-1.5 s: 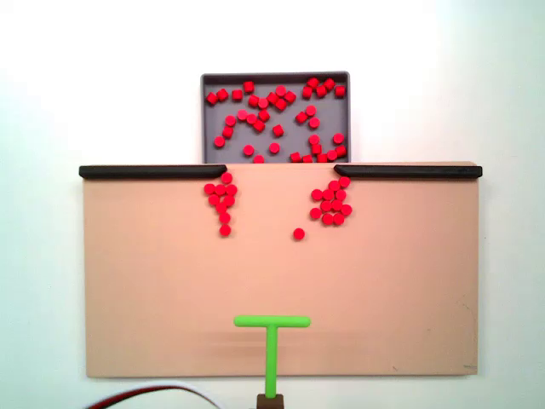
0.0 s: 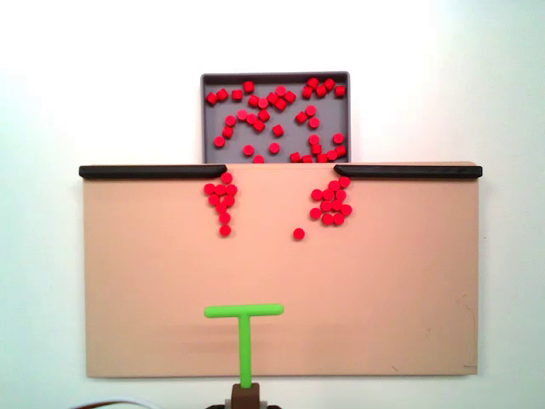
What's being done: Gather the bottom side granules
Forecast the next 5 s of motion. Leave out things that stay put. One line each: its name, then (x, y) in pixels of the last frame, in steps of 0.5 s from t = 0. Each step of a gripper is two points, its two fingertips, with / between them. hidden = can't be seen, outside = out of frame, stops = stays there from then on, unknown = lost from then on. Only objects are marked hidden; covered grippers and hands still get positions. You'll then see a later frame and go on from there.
green T-shaped pusher: (244, 341) (243, 341) (244, 341) (248, 341) (272, 338) (286, 317) (293, 290) (292, 282) (291, 276) (290, 264) (286, 244)
red cylindrical granule: (299, 233) (299, 233) (299, 233) (299, 233) (299, 233) (299, 233) (299, 233) (299, 233) (299, 233) (299, 231) (297, 210)
robot gripper: (229, 402)/(262, 401) (225, 403)/(258, 403) (226, 403)/(259, 403) (231, 402)/(265, 402) (258, 397)/(287, 397) (272, 372)/(299, 372) (280, 342)/(307, 342) (279, 334)/(306, 334) (278, 327)/(306, 327) (278, 315)/(304, 314) (274, 294)/(300, 293)

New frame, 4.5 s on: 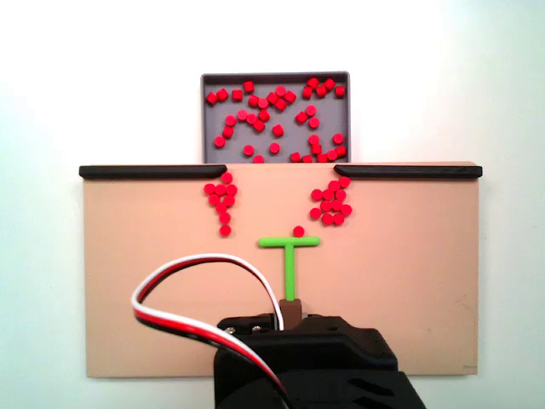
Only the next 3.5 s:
green T-shaped pusher: (290, 264) (286, 244) (282, 264) (278, 294) (273, 324) (282, 337) (278, 331) (278, 328)
red cylindrical granule: (299, 231) (297, 210) (296, 205) stops
red cylindrical granule: (315, 213) (315, 207) (315, 205) stops
robot gripper: (278, 315)/(304, 314) (274, 294)/(300, 293) (269, 316)/(297, 316) (264, 349)/(294, 349) (259, 383)/(290, 383) (267, 395)/(299, 395) (266, 390)/(299, 389) (265, 387)/(299, 386)

